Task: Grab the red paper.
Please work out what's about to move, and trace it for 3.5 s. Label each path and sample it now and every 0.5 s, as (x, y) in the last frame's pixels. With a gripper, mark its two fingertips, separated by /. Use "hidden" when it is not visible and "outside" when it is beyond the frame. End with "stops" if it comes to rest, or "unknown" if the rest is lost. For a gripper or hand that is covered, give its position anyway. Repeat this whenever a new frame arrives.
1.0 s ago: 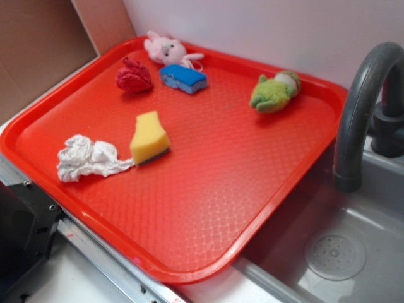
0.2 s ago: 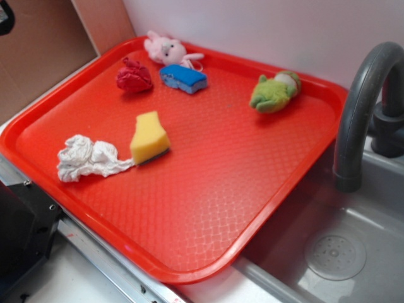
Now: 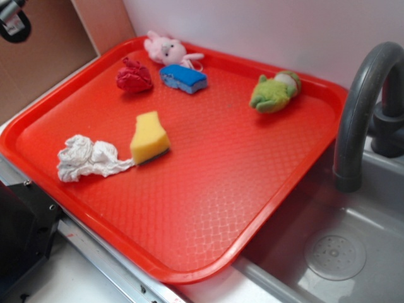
crumpled red paper: (134, 76) (134, 76) (134, 76) (135, 76) (137, 75) (121, 66) (93, 50) (70, 37)
black robot gripper: outside (52, 48)/(57, 25) (79, 58)/(83, 35) (100, 71)/(106, 50) (122, 84)/(130, 64) (119, 78)/(116, 63) (100, 58)/(79, 50) (84, 43)/(49, 40)

